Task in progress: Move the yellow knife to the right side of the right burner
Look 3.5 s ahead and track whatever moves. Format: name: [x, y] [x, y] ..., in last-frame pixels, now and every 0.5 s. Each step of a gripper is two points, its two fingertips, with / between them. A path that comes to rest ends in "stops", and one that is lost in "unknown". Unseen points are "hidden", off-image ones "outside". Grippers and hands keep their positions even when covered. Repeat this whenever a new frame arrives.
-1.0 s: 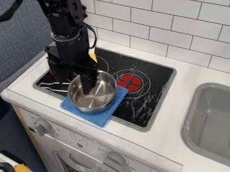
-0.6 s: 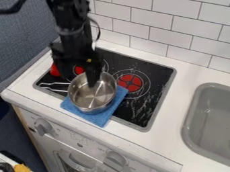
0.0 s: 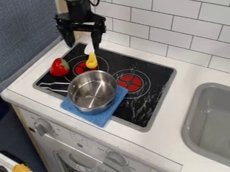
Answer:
toy knife with yellow handle: [91, 56] [91, 56] [92, 57] [90, 56] [87, 43] [133, 54] [154, 79] [154, 86]
black robot gripper: [71, 46]/[96, 50] [70, 53]/[94, 54] [74, 65]/[98, 65] [78, 66]/[96, 66] [76, 52]/[93, 54] [119, 62]/[137, 66] [141, 89]/[159, 94] [140, 97]/[160, 101]

